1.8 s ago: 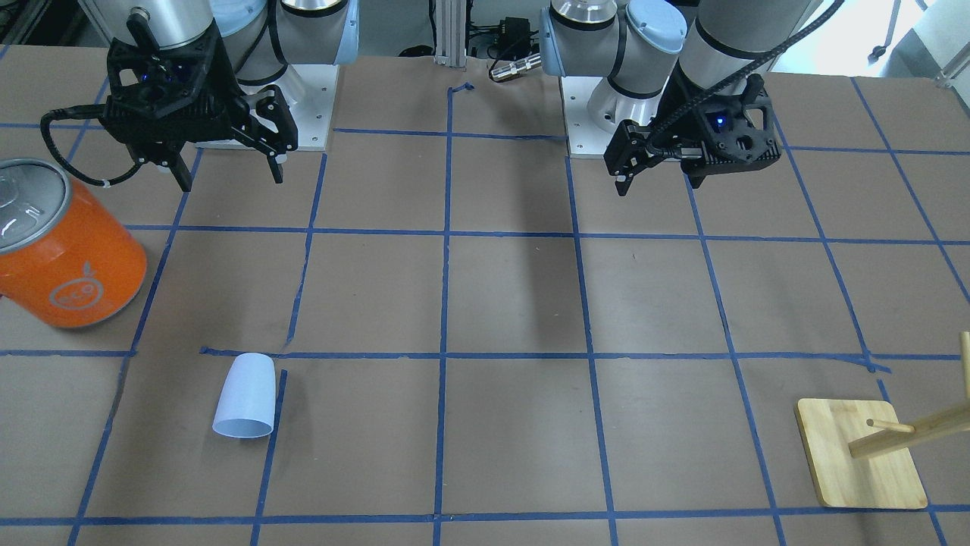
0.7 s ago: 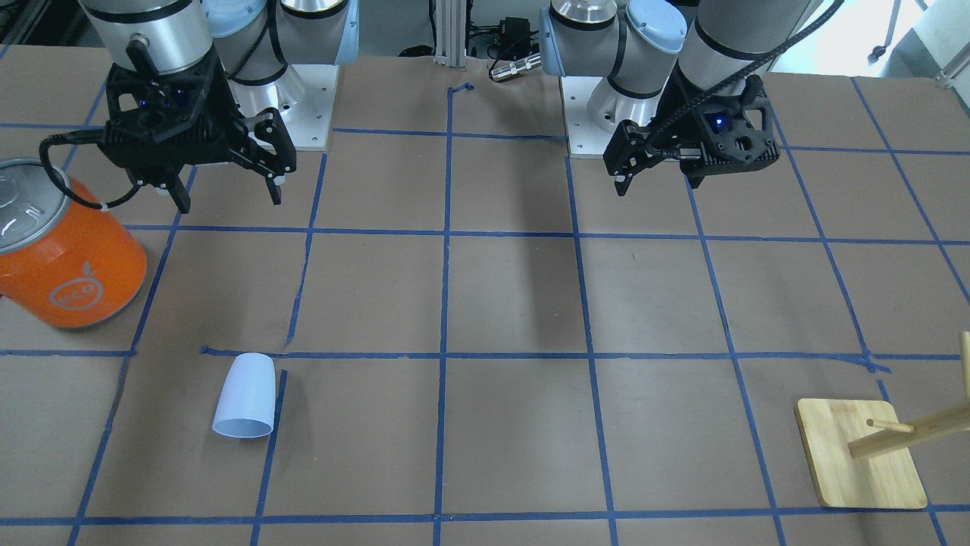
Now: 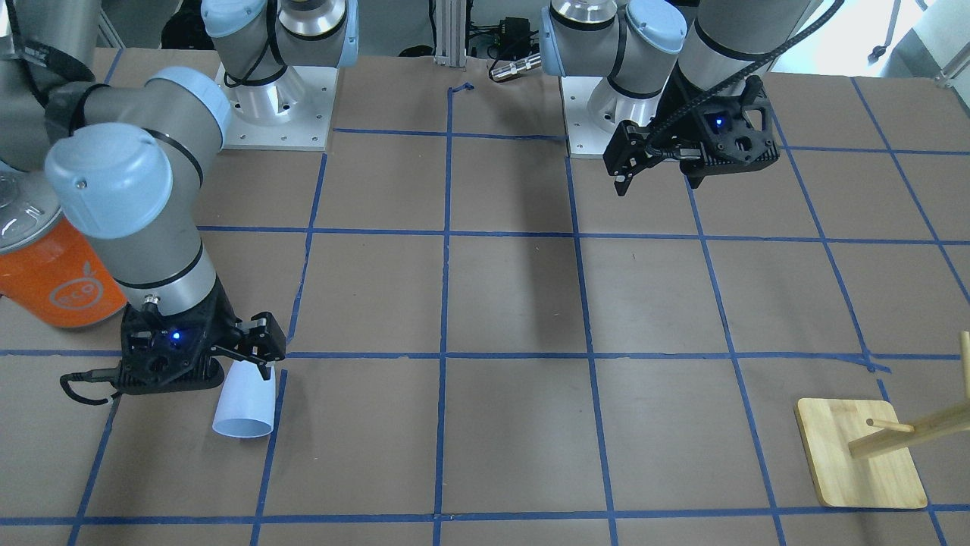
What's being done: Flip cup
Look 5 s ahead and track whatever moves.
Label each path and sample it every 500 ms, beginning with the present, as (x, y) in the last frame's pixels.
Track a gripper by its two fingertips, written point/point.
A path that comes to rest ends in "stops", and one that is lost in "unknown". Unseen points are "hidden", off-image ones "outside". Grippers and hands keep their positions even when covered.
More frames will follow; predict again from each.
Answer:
light blue cup: (246, 396) (246, 396) (247, 397) (247, 397) (247, 397) (275, 392) (353, 376) (431, 361) (462, 353) (467, 351) (470, 351)
robot's right gripper: (266, 385)/(192, 392) (266, 401)/(199, 405) (273, 409)/(209, 413) (278, 414)/(217, 417) (276, 418)/(223, 421) (296, 410)/(239, 418) (423, 375)/(373, 399) (488, 353)/(449, 383) (492, 346)/(470, 385) (495, 336)/(490, 377) (496, 336)/(496, 376)

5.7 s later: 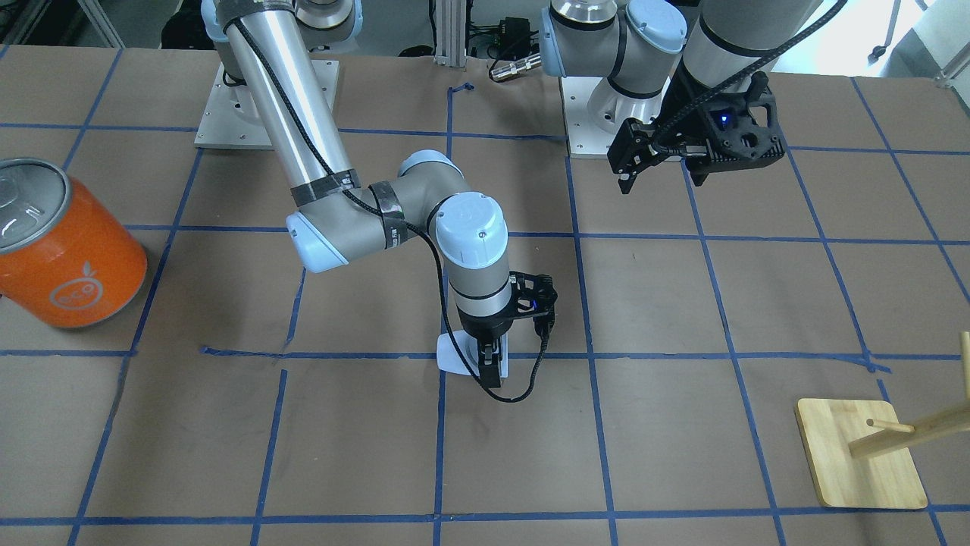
light blue cup: (473, 353) (473, 353) (473, 353) (473, 353) (473, 353) (473, 353) (477, 356) (490, 363) (530, 375) (617, 395) (668, 410)
robot's left gripper: (691, 183)/(625, 190) (691, 184)/(625, 191) (689, 195)/(624, 202) (646, 275)/(588, 280) (578, 334)/(528, 332) (529, 346)/(482, 341) (508, 346)/(465, 341) (486, 350)/(468, 348) (491, 368)/(488, 368) (558, 388)/(555, 388) (668, 414)/(665, 414)
robot's right gripper: (495, 331)/(495, 379) (471, 314)/(464, 367) (392, 280)/(363, 336) (322, 222)/(261, 265) (272, 187)/(189, 207) (255, 173)/(165, 191) (251, 174)/(160, 186) (245, 179)/(153, 186) stops

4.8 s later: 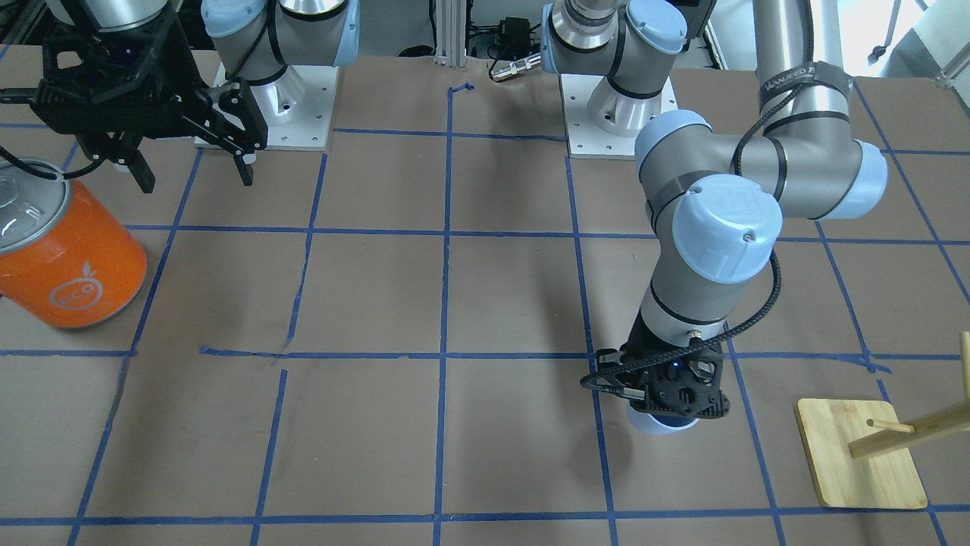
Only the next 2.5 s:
light blue cup: (664, 405) (674, 415) (684, 425) (691, 432) stops
robot's left gripper: (629, 401)/(626, 400) (678, 430)/(674, 429) (673, 439)/(669, 439) (690, 423)/(657, 421) (736, 318)/(663, 314) (740, 223)/(664, 221)

